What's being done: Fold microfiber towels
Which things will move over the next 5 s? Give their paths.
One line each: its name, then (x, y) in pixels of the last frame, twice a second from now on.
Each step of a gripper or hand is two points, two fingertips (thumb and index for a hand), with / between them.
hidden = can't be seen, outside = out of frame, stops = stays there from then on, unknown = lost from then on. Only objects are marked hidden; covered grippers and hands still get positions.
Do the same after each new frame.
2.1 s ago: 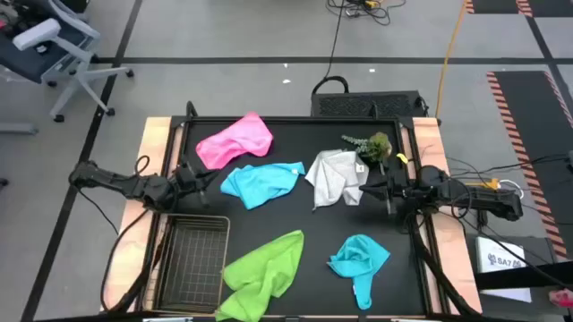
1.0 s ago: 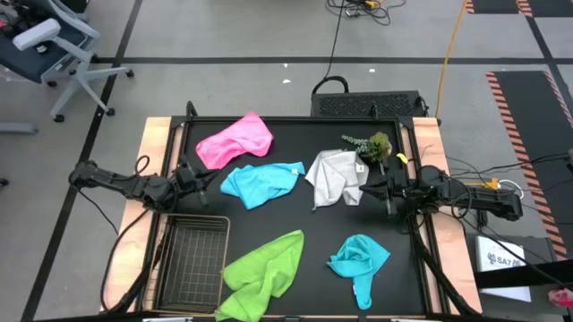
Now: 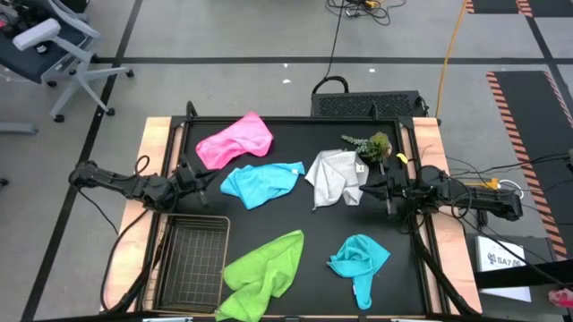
passerby's hand: outside outside outside outside outside (483, 13)/(482, 22) outside (278, 16)/(283, 22) outside outside outside
robot's left gripper: (221, 171)/(221, 172) (221, 171)/(221, 172) (221, 171)/(221, 172) (221, 171)/(221, 172) (221, 171)/(221, 172) (220, 170)/(221, 171) (221, 171)/(222, 172) (217, 163)/(218, 164) (224, 156)/(225, 158) stops
robot's right gripper: (359, 189)/(359, 189) (359, 189)/(359, 189) (359, 189)/(359, 189) (359, 189)/(359, 189) (359, 189)/(359, 189) (361, 187)/(361, 187) (358, 190)/(358, 190) (361, 176)/(361, 176) (340, 164)/(340, 164) (349, 183)/(349, 183) (353, 229)/(353, 229)

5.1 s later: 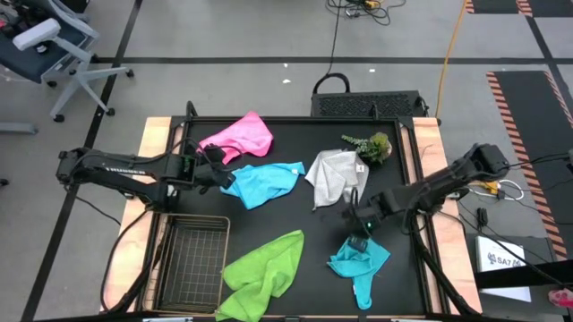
teal microfiber towel: (360, 265) (373, 263) (385, 261) (380, 248) stops
blue microfiber towel: (261, 182) (261, 182) (261, 182) (261, 182) (262, 182) (236, 180) (229, 180) stops
green microfiber towel: (262, 276) (262, 276) (262, 276) (262, 276) (262, 276) (262, 276) (262, 276) (264, 276) (265, 276) (286, 265) (298, 259)
robot's left gripper: (223, 156)/(224, 157) (224, 158)/(225, 159) (225, 160)/(226, 161) (240, 152)/(241, 153) (255, 177)/(255, 177) (226, 170)/(226, 170) (236, 181)/(237, 181) (232, 188)/(232, 188) stops
robot's right gripper: (353, 237)/(353, 237) (345, 255)/(345, 255) (377, 243)/(377, 243) (345, 226)/(345, 226) (342, 225)/(342, 225) (342, 224)/(342, 224) (314, 230)/(314, 230) (295, 238)/(295, 238) (314, 238)/(314, 238) (367, 239)/(367, 239) (310, 252)/(310, 252)

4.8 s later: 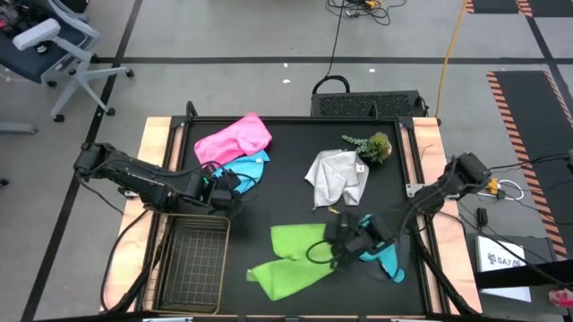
teal microfiber towel: (381, 245) (381, 244) (387, 240) (394, 234) stops
green microfiber towel: (298, 259) (305, 263) (327, 265) (343, 262) stops
robot's left gripper: (233, 187)/(234, 188) (233, 187)/(233, 188) (233, 188)/(234, 188) (239, 188)/(239, 188) (275, 186)/(275, 187) (273, 184)/(273, 185) (251, 178)/(251, 179) (258, 173)/(259, 174) (259, 168)/(260, 169) stops
robot's right gripper: (327, 245)/(327, 245) (312, 255)/(312, 255) (359, 258)/(359, 258) (383, 256)/(383, 256) (362, 240)/(362, 240) (330, 214)/(330, 213) (329, 202)/(330, 196) (352, 192)/(353, 186) (361, 180)/(365, 176) (358, 181)/(362, 177) (354, 184)/(361, 178)

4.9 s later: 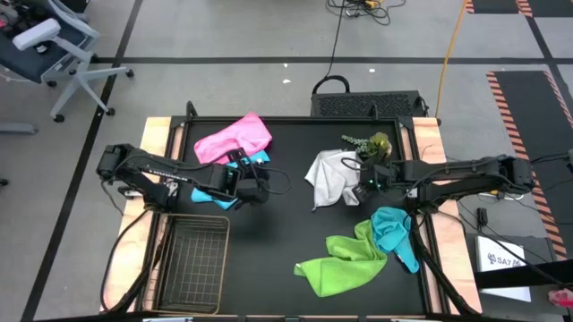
robot's left gripper: (260, 168)/(260, 169) (261, 169)/(261, 170) (267, 172)/(267, 173) (296, 191)/(296, 192) (300, 194)/(300, 195) (305, 197)/(305, 198) (307, 216)/(307, 217) (308, 211)/(306, 216) (310, 212)/(308, 220) (316, 204)/(314, 211) (316, 206)/(314, 213)
robot's right gripper: (357, 184)/(364, 179) (353, 181)/(360, 176) (351, 183)/(356, 178) (347, 180)/(347, 180) (335, 176)/(335, 176) (335, 179)/(335, 179) (339, 179)/(339, 179) (339, 180)/(339, 180) (335, 173)/(335, 173) stops

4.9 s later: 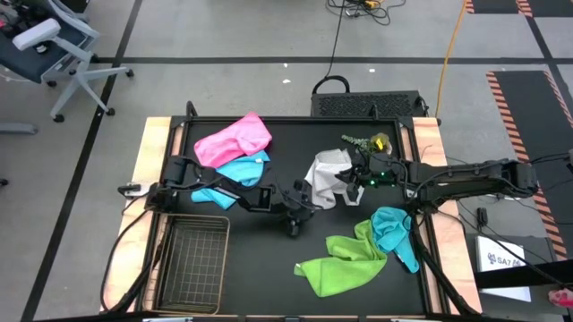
light gray microfiber towel: (333, 179) (333, 178) (333, 176) (333, 175) (319, 182) (305, 188) (302, 172) (304, 142) (306, 132) (307, 153) (307, 173)
robot's left gripper: (315, 206)/(314, 214) (317, 206)/(316, 212) (322, 208)/(322, 209) (311, 187)/(311, 187) (275, 151)/(275, 151) (254, 141)/(254, 141) (245, 116)/(245, 116) (245, 87)/(245, 87) (245, 99)/(245, 99) (250, 140)/(250, 140) (260, 182)/(260, 182)
robot's right gripper: (335, 175)/(335, 175) (335, 175)/(335, 175) (335, 175)/(335, 175) (335, 175)/(335, 175) (329, 183)/(329, 183) (350, 168)/(350, 168) (341, 124)/(341, 124) (356, 100)/(356, 100) (349, 114)/(349, 114) (338, 159)/(338, 159) (342, 216)/(342, 216)

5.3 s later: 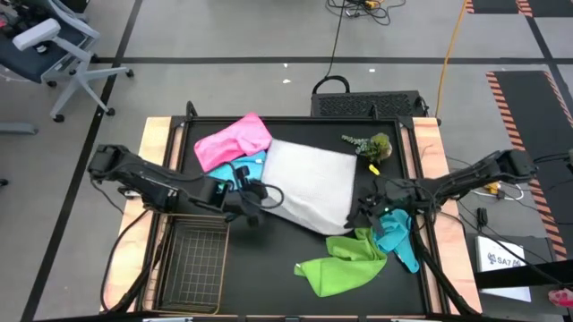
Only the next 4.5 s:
light gray microfiber towel: (307, 185) (307, 184) (307, 181) (309, 176) (310, 174) stops
robot's left gripper: (268, 192)/(268, 192) (269, 192)/(269, 192) (267, 180)/(267, 180) (268, 162)/(268, 162) (271, 145)/(271, 145) (273, 137)/(273, 137) (274, 134)/(274, 134) (272, 126)/(275, 129) (277, 139)/(279, 143) (275, 176)/(276, 177)
robot's right gripper: (344, 227)/(344, 227) (347, 227)/(347, 227) (342, 210)/(342, 210) (340, 191)/(340, 191) (343, 173)/(343, 173) (348, 168)/(348, 168) (351, 165)/(351, 165) (350, 164)/(353, 162) (341, 164)/(345, 159) (341, 194)/(341, 193)

